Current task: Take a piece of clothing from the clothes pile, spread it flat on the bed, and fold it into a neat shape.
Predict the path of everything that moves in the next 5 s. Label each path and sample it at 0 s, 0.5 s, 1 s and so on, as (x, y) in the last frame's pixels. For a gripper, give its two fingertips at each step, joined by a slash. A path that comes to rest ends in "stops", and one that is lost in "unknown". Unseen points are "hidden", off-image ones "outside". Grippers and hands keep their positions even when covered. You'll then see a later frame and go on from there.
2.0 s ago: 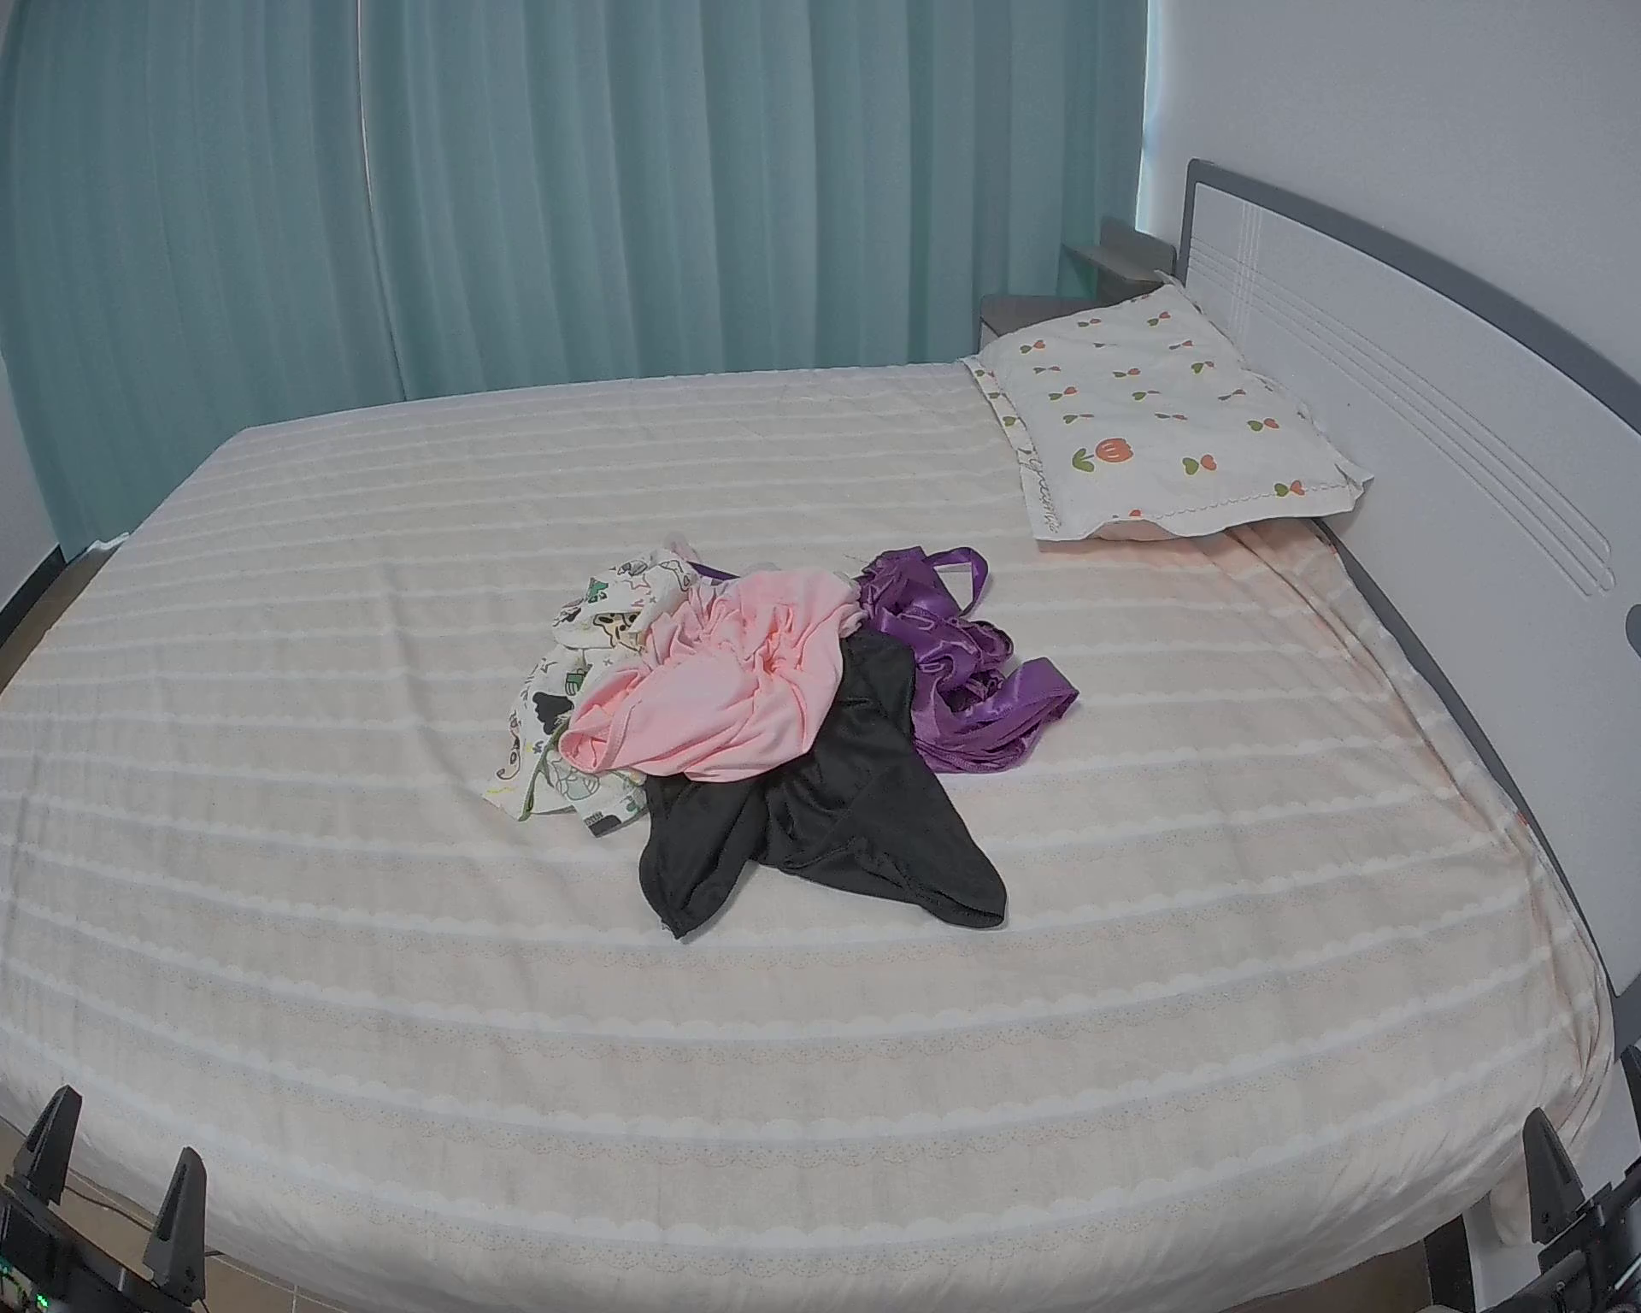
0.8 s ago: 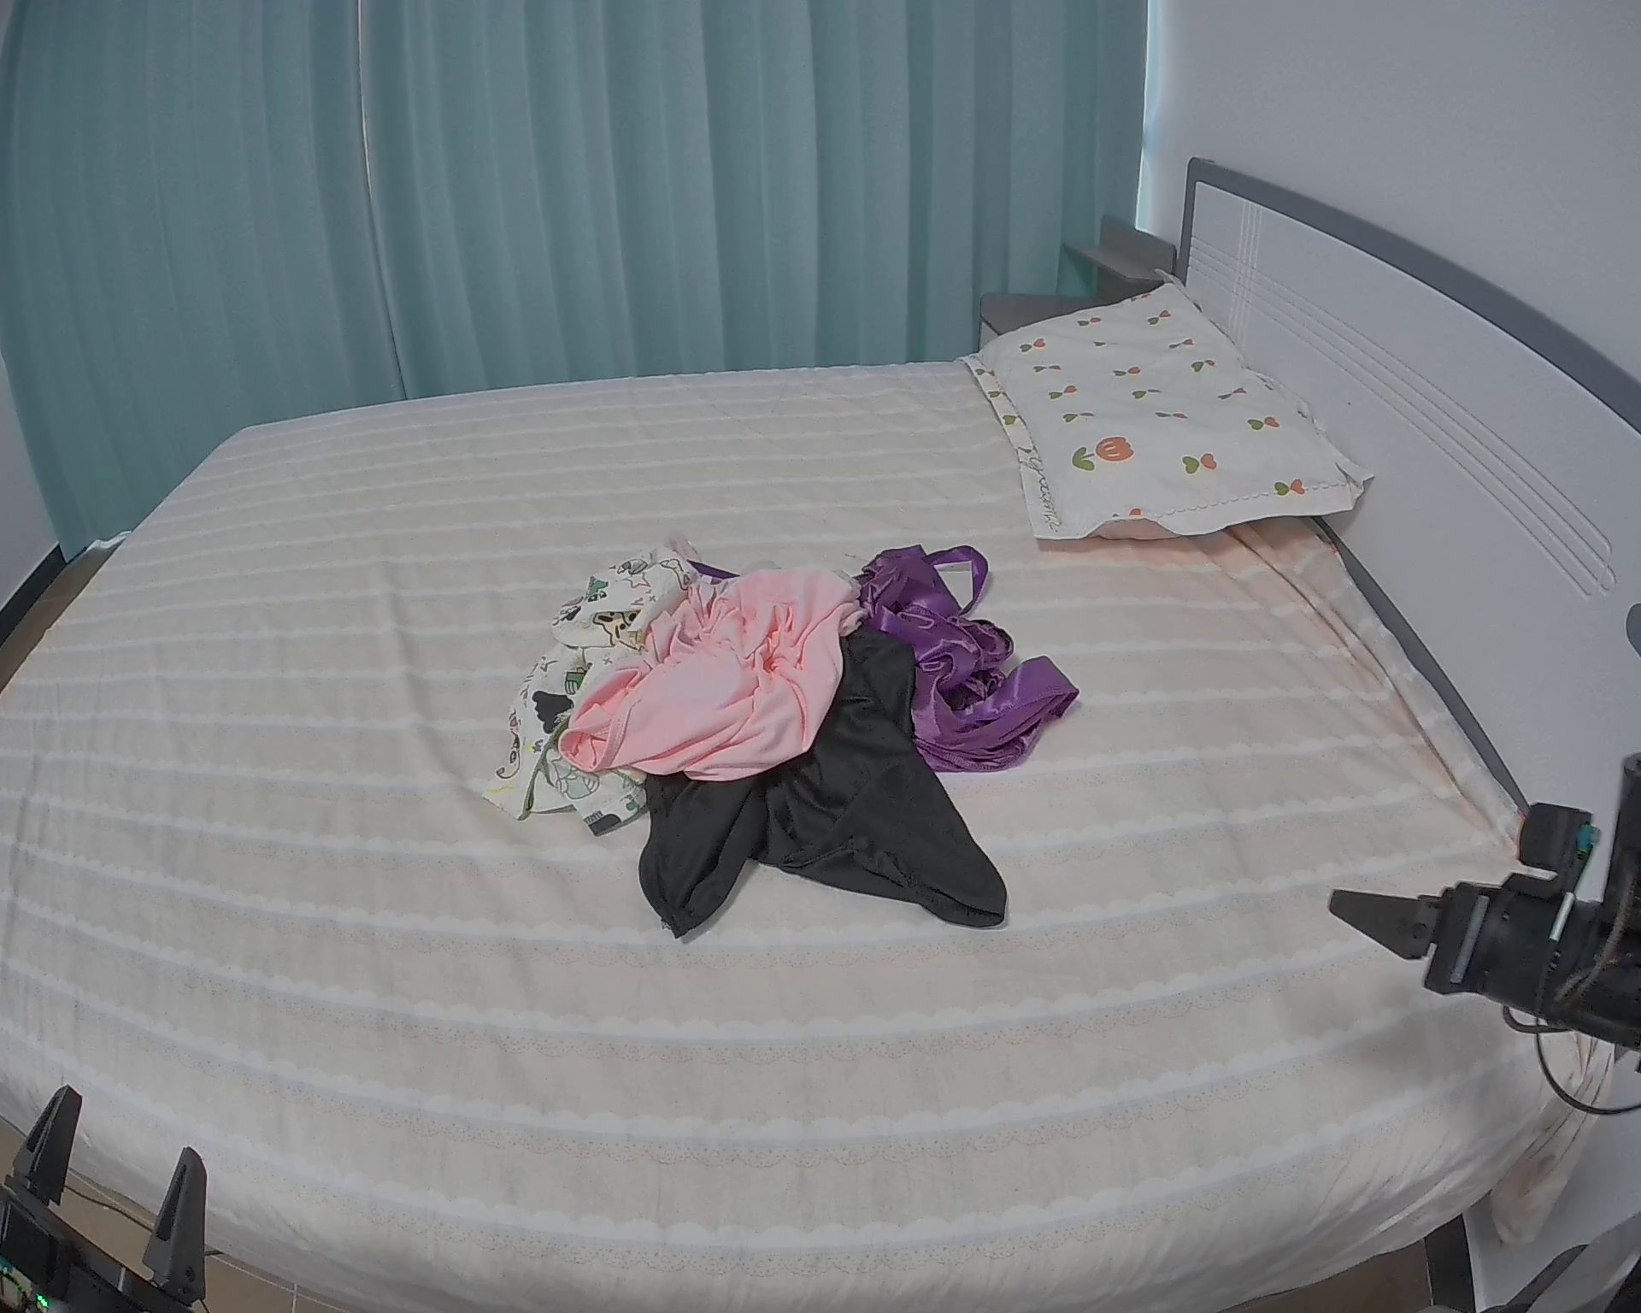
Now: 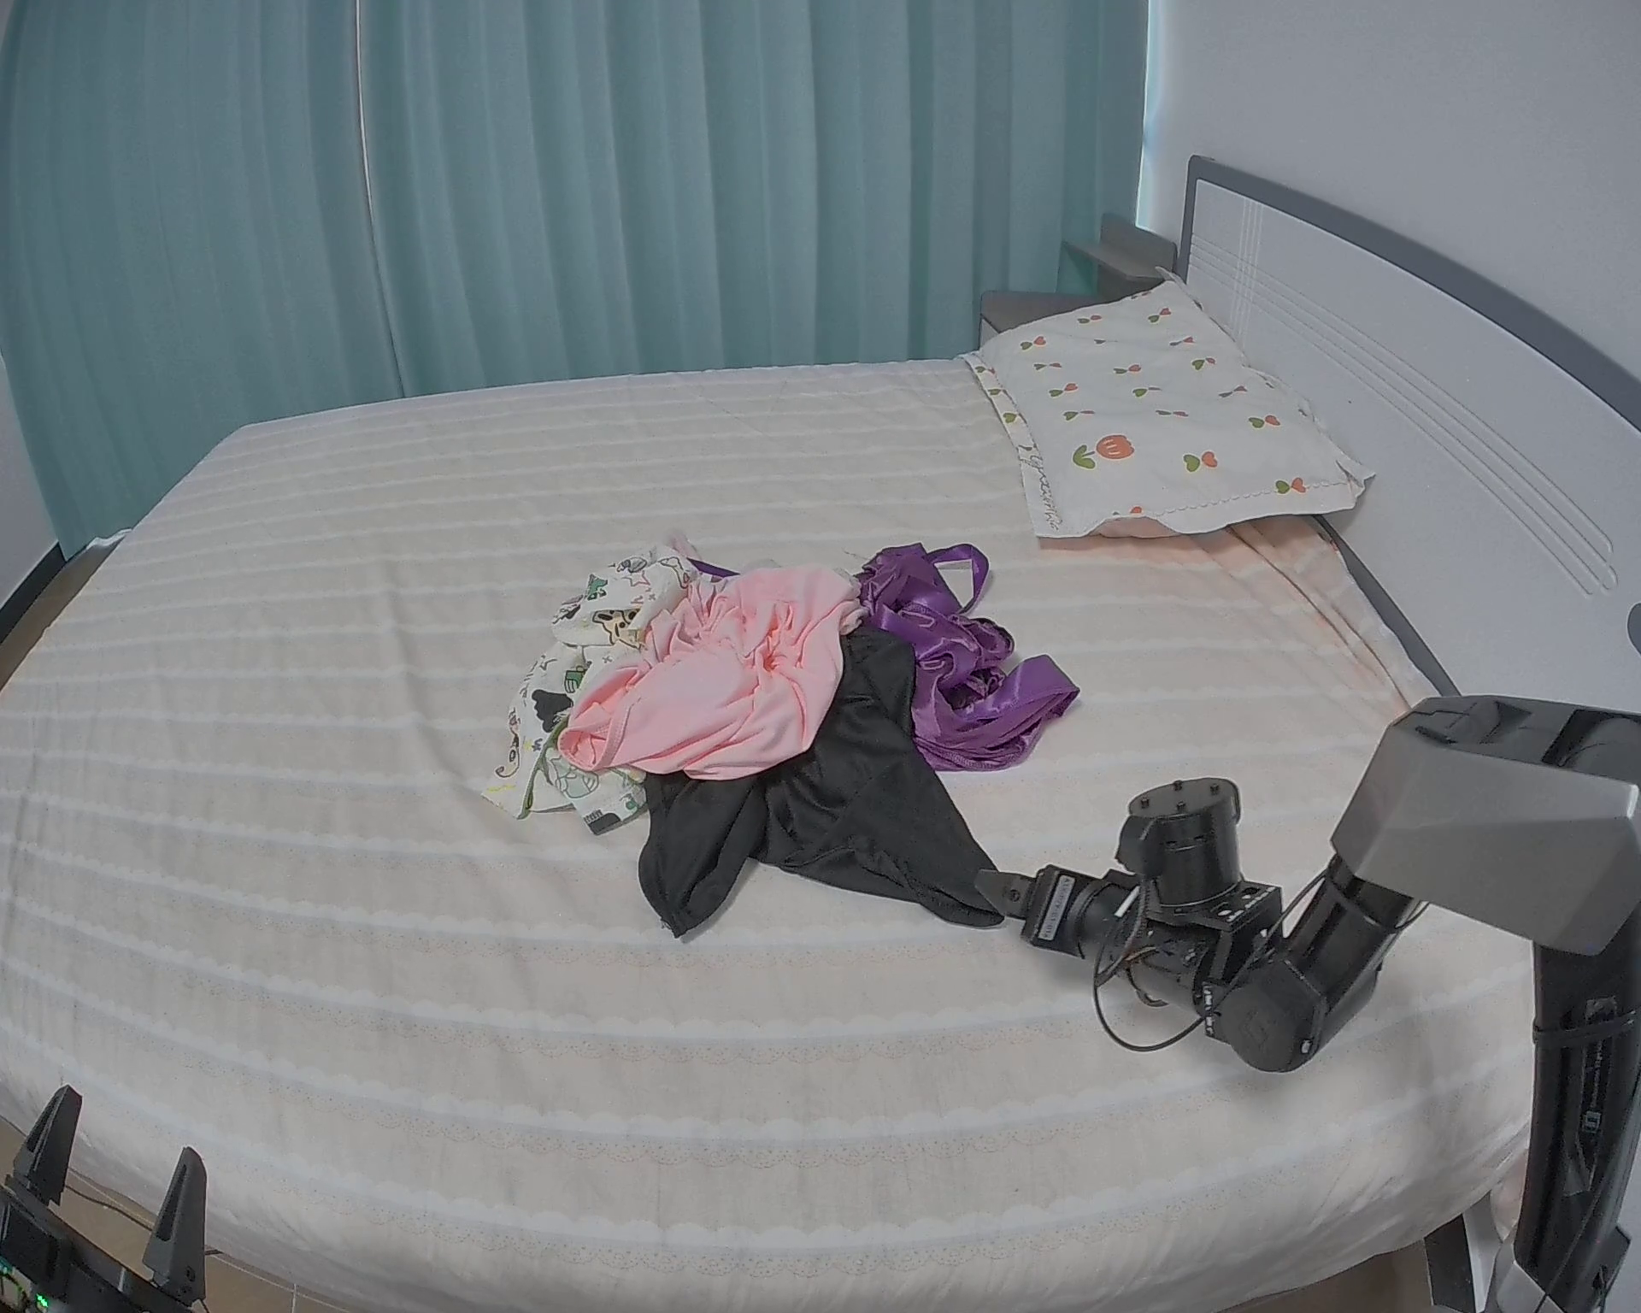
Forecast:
robot's left gripper: (75, 1092)/(191, 1153) (75, 1092)/(191, 1153) (78, 1093)/(194, 1155) (82, 1095)/(196, 1157) (50, 1028)/(153, 1083) (209, 952)/(323, 987) (425, 913)/(549, 905) (634, 888)/(748, 865) (659, 880)/(748, 857) (662, 846)/(670, 843) (610, 664)/(620, 658)
robot's right gripper: (989, 872)/(1089, 900) (910, 867)/(1013, 892) (930, 879)/(949, 886) (973, 888)/(978, 892) (981, 899)/(986, 903) (982, 907)/(987, 911) (984, 914)/(989, 918) (986, 922)/(991, 925) (986, 927)/(991, 931) (981, 895)/(986, 898) (1084, 584)/(1088, 588)

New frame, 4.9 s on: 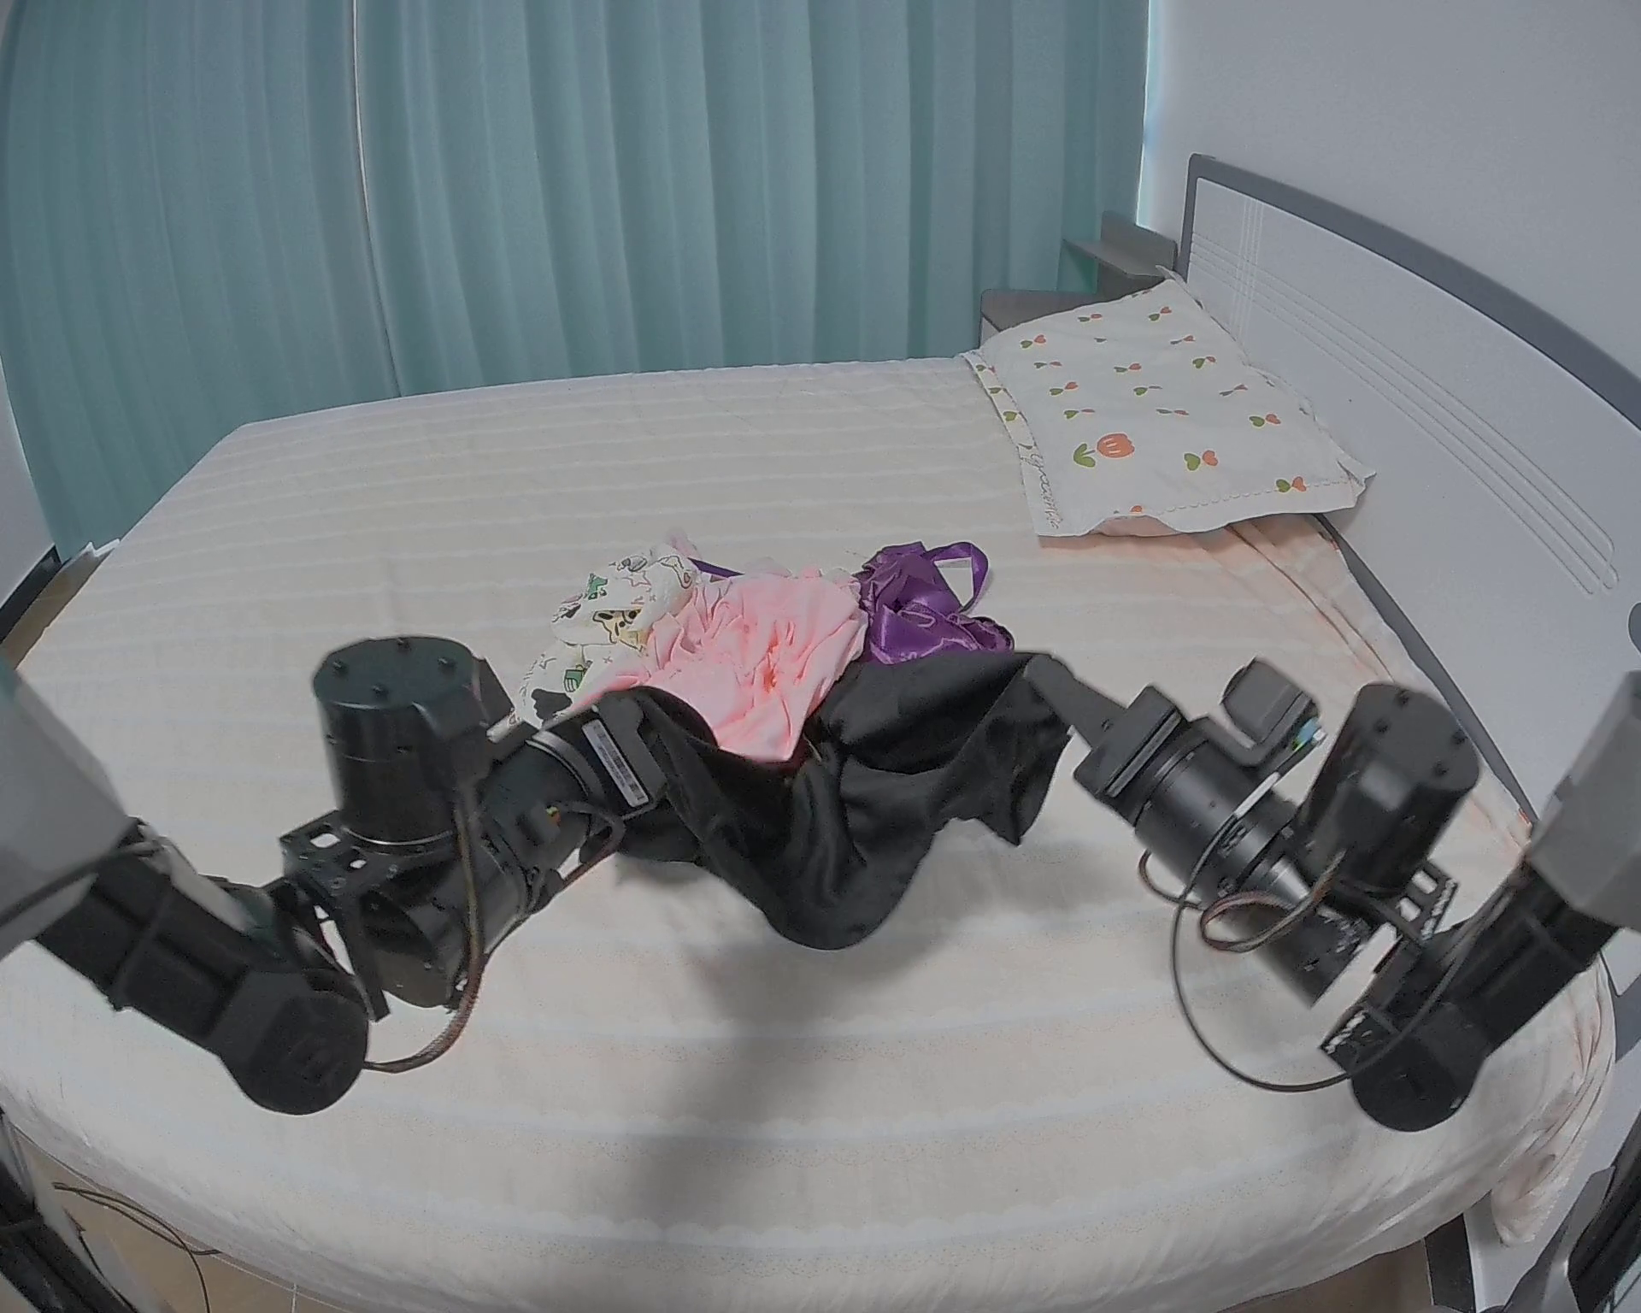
black shirt: (826, 785) (867, 885) (875, 941) (877, 965) (871, 941) (896, 943) (931, 941) (921, 944) (908, 958) (887, 963) (890, 968)
pink garment: (731, 674) (736, 692) (736, 694) (736, 686) (738, 664) (788, 659) (886, 659) (991, 659) (1086, 659) (1178, 658) (1256, 653)
robot's left gripper: (624, 714)/(633, 709) (514, 656)/(524, 651) (571, 856)/(582, 852) (601, 944)/(612, 942) (592, 926)/(602, 924) (579, 917)/(589, 915) (555, 889)/(565, 887) (544, 882)/(554, 880) (517, 911)/(527, 909) (470, 897)/(480, 894) (470, 897)/(480, 895)
robot's right gripper: (1044, 661)/(1048, 665) (1222, 562)/(1224, 566) (1117, 766)/(1120, 769) (1122, 823)/(1126, 826) (1124, 821)/(1128, 823) (1132, 811)/(1136, 814) (1143, 799)/(1147, 802) (1145, 797)/(1150, 800) (1136, 805)/(1140, 807) stops

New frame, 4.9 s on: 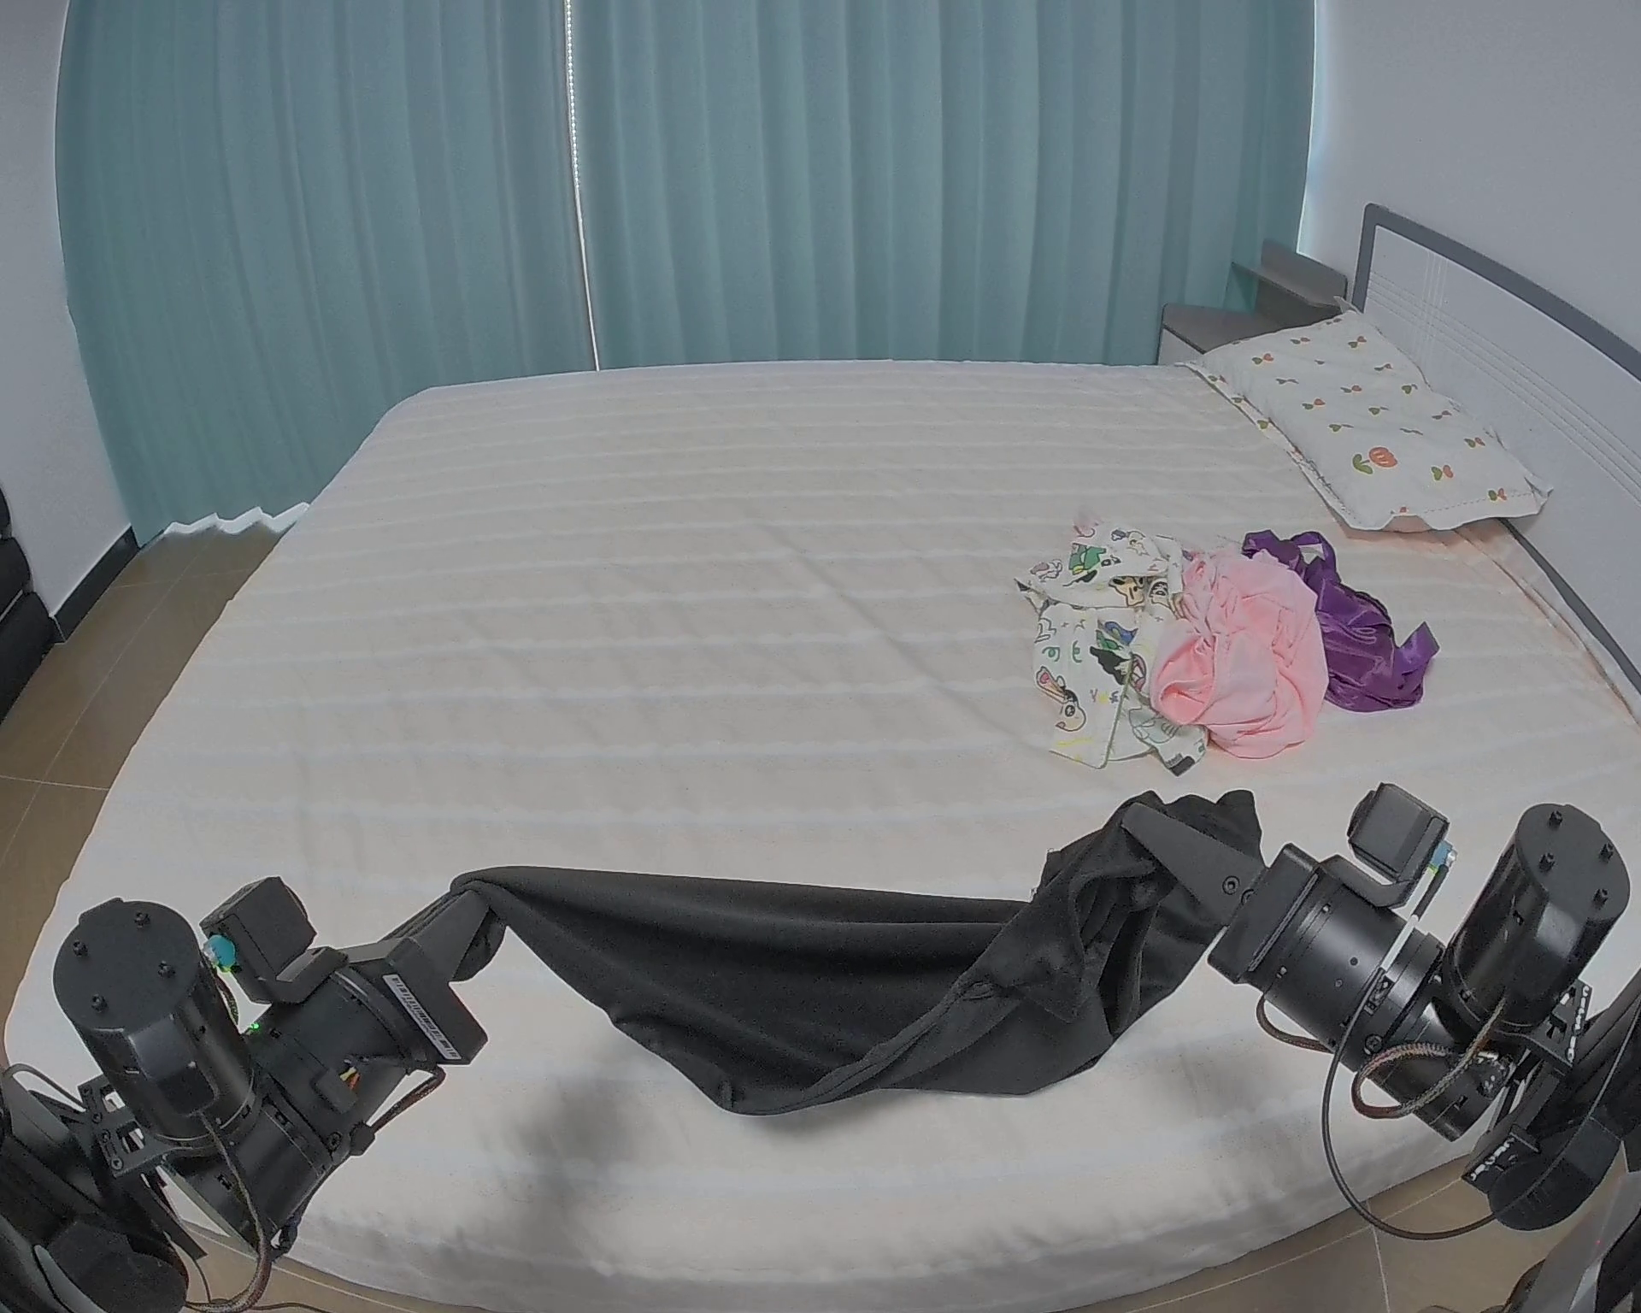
black shirt: (887, 967) (900, 972) (908, 936) (972, 869) (954, 569) (941, 698) (936, 813) (915, 945) (908, 994) stops
pink garment: (1244, 654) (1305, 651) (1287, 618) (1264, 580) hidden (1264, 585) (1289, 624) (1319, 660) stops
robot's left gripper: (470, 898)/(480, 895) (483, 909)/(492, 906) (520, 932)/(530, 930) (516, 810)/(527, 806) (328, 407)/(336, 394) (455, 512)/(464, 503) (547, 603)/(556, 596) (582, 701)/(594, 693) (518, 768)/(611, 700) (462, 803)/(553, 732) (454, 904)/(545, 818)
robot's right gripper: (1141, 811)/(1145, 814) (1151, 804)/(1155, 806) (1175, 824)/(1178, 826) (1401, 525)/(1398, 531) outside (1322, 171)/(1324, 179) (1253, 318)/(1257, 324) (1188, 488)/(1200, 502) (1153, 591)/(1224, 658) (1242, 682)/(1302, 752) (1252, 747)/(1298, 825)

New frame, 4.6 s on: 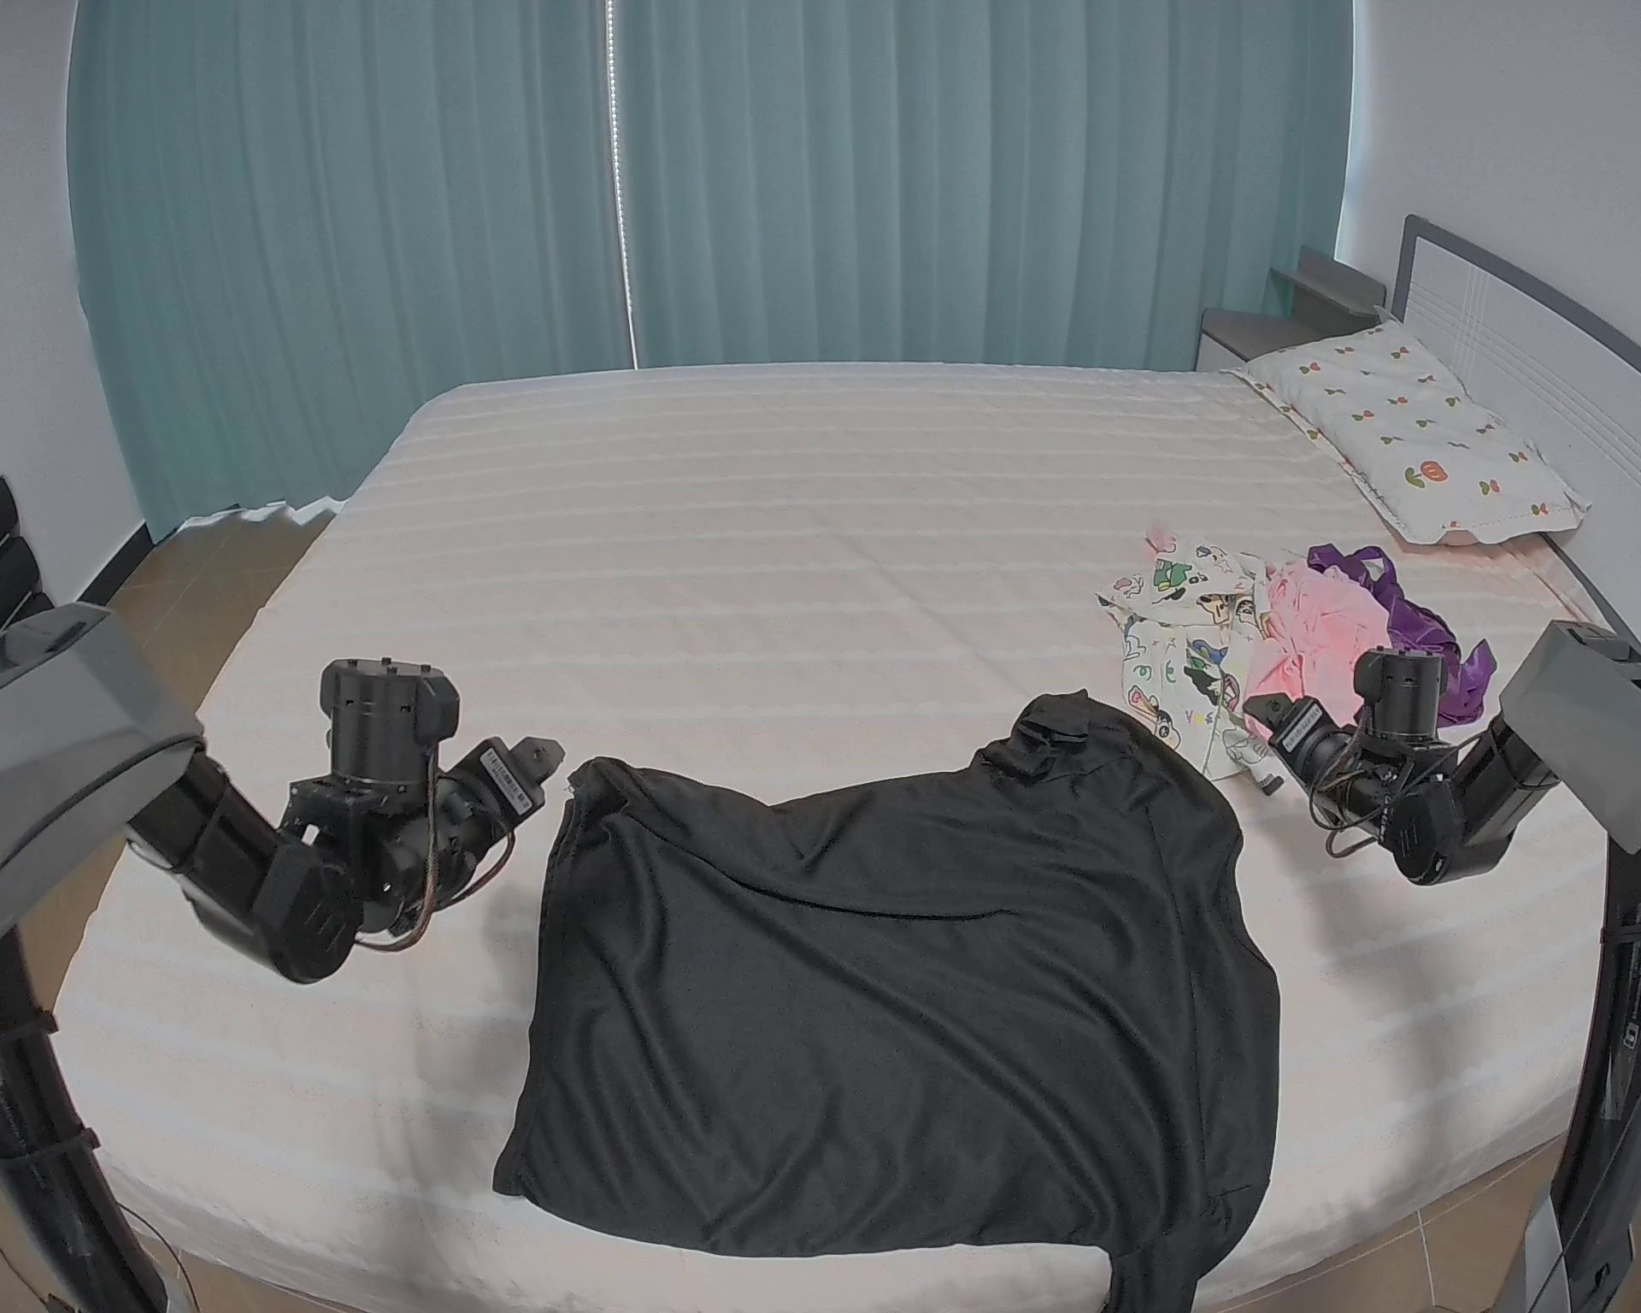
black shirt: (908, 1000) (908, 1000) (908, 1000) (908, 1000) (908, 1000) (908, 1000) (915, 952) (915, 936) (912, 938) (895, 950) (876, 962)
pink garment: (1328, 667) (1328, 667) (1328, 667) (1328, 667) (1328, 667) (1328, 667) (1314, 646) stops
robot's left gripper: (463, 827)/(554, 751) (450, 903)/(541, 816) (436, 900)/(525, 810) (437, 906)/(526, 818) (441, 956)/(533, 876) (424, 1084)/(524, 1025) (460, 1138)/(566, 1090) (497, 1111)/(598, 1055) (513, 1113)/(613, 1060) (478, 1124)/(484, 1122) (390, 1181)/(396, 1179)
robot's right gripper: (1252, 702)/(1308, 774) (1246, 742)/(1292, 821) (1280, 710)/(1282, 714) (1354, 655)/(1368, 687) (1311, 746)/(1358, 815) (1321, 839)/(1365, 919) (1345, 874)/(1376, 967) (1340, 880)/(1372, 973) stops

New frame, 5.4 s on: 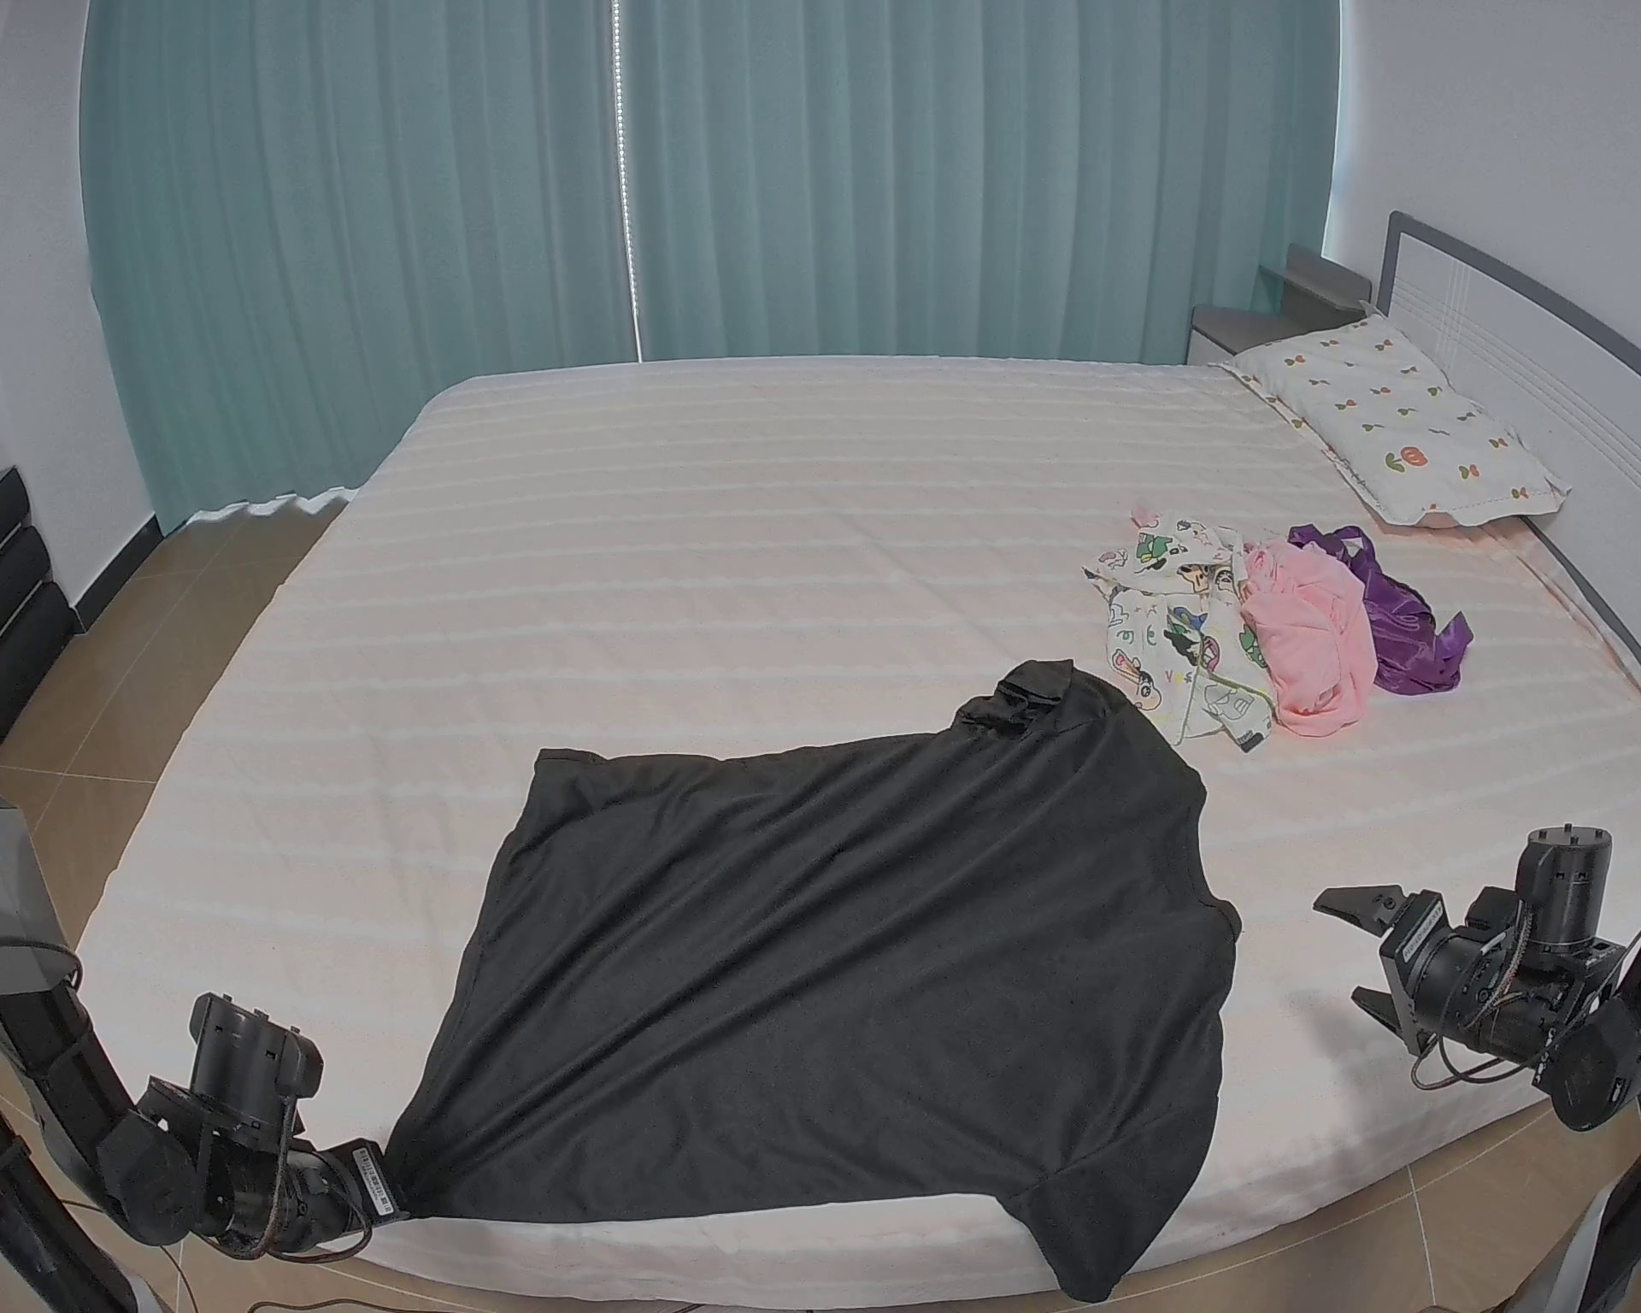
black shirt: (859, 972) (859, 972) (858, 972) (846, 973) (820, 977) (823, 1044) (823, 1049) (819, 1045) (787, 1030) (748, 1024) (741, 1025)
pink garment: (1308, 636) (1308, 636) (1306, 635) (1297, 634) (1285, 636) (1308, 669) stops
robot's left gripper: (372, 1205)/(398, 1197) (355, 1084)/(451, 1031) (395, 981)/(484, 910) (412, 980)/(500, 907) (407, 966)/(494, 890) (424, 896)/(507, 820) (455, 847)/(534, 775) (489, 825)/(522, 796) (405, 760)/(408, 755) (349, 749)/(352, 744) (325, 784)/(389, 709)
robot's right gripper: (1326, 896)/(1360, 987) (1321, 904)/(1357, 994) (1307, 914)/(1345, 1002) (1304, 918)/(1342, 1007) (1303, 920)/(1342, 1008) (1303, 925)/(1341, 1013) (1303, 929)/(1341, 1017) (1301, 932)/(1340, 1020) (1300, 934)/(1339, 1022) (1292, 939)/(1332, 1025) (1221, 883)/(1269, 965)

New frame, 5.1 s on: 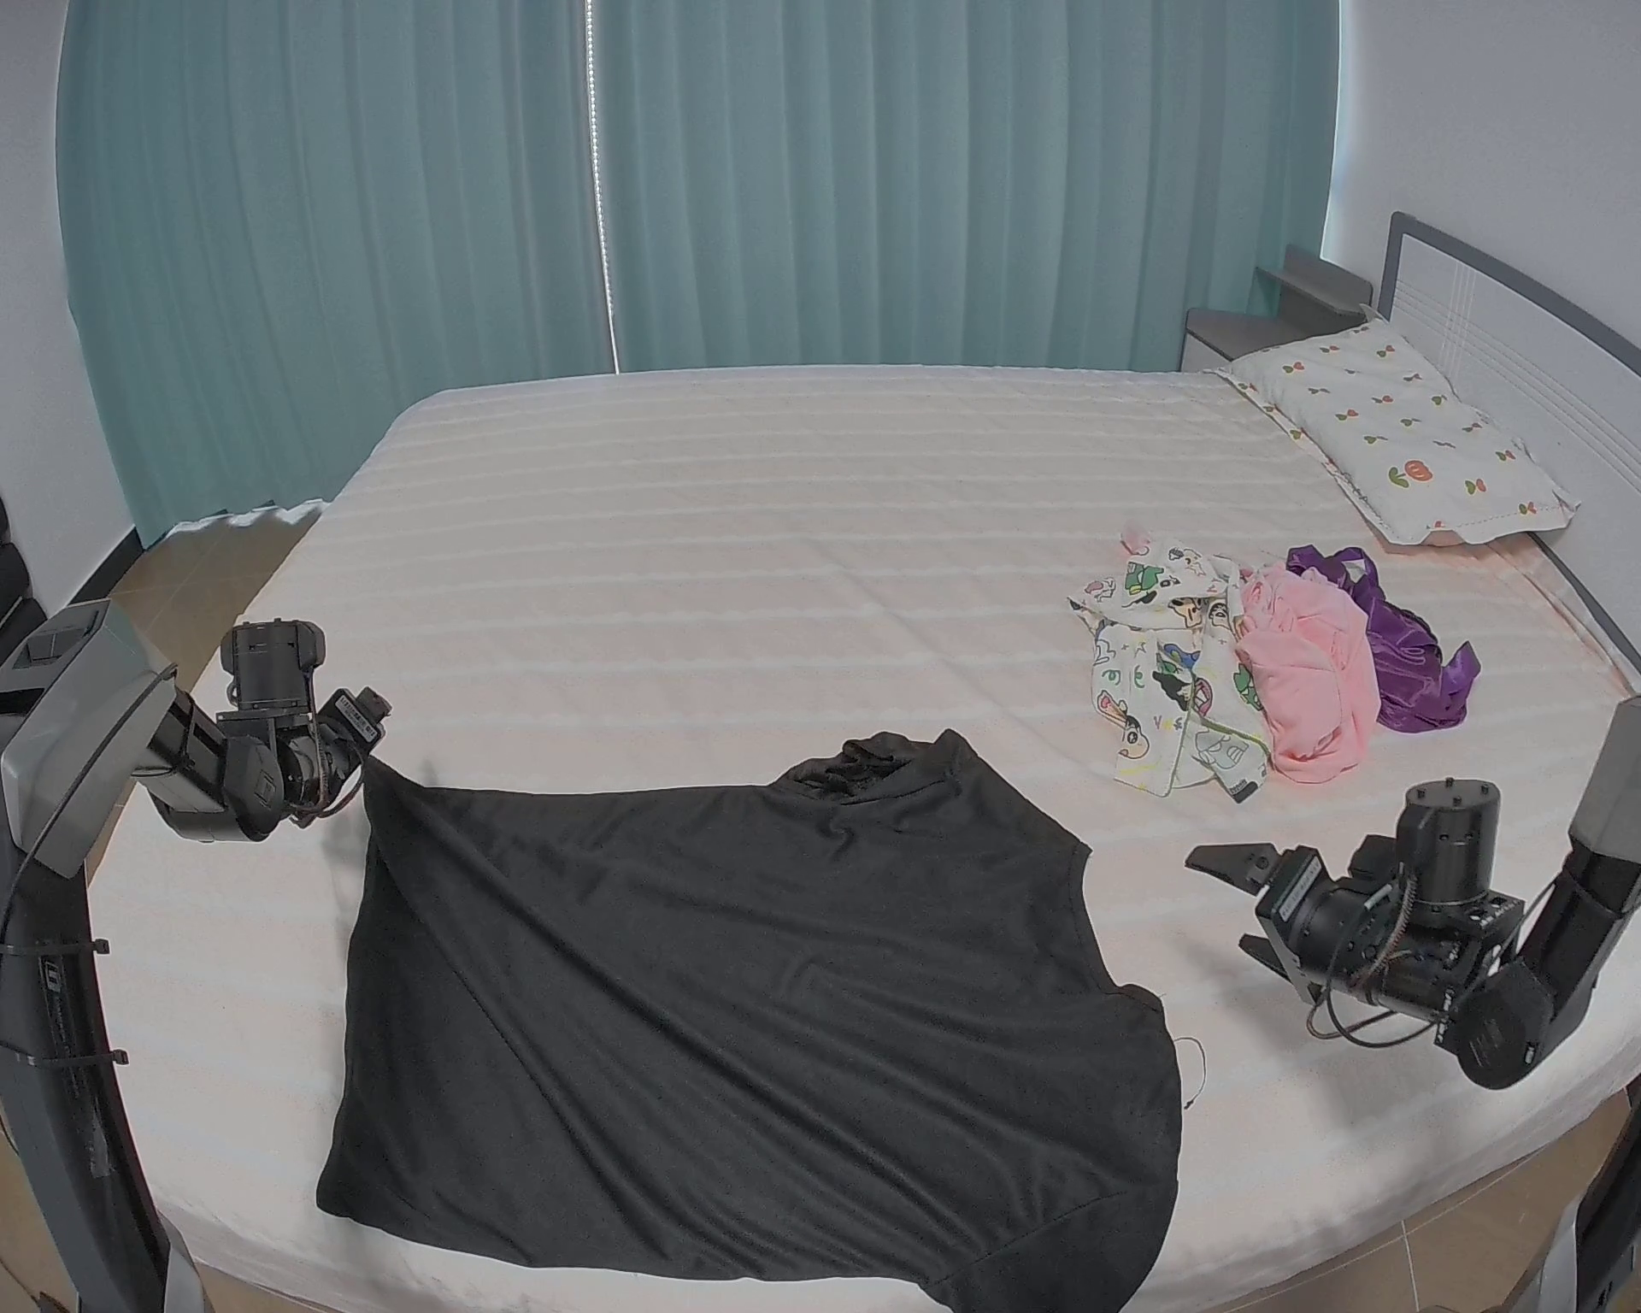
black shirt: (741, 1026) (741, 1026) (741, 1026) (748, 1025) (758, 1023) (769, 1021) (788, 1006) (809, 992) (817, 975) (822, 956) (827, 937)
robot's left gripper: (324, 787)/(389, 712) (323, 812)/(396, 745) (327, 813)/(402, 750) (336, 814)/(411, 752) (353, 814)/(428, 753) (381, 809)/(443, 760) (424, 770)/(428, 767) (429, 765)/(434, 761) (417, 803)/(495, 746) (461, 786)/(466, 783) (450, 730)/(455, 726)
robot's right gripper: (1198, 853)/(1247, 936) (1073, 805)/(1143, 874) (1018, 811)/(1093, 871) (1061, 827)/(1066, 831) (1121, 799)/(1125, 803) (1144, 802)/(1148, 806) (1156, 766)/(1159, 770) (1179, 725)/(1183, 729) (1173, 766)/(1177, 769) (1173, 757)/(1177, 760) (1182, 674)/(1186, 677)

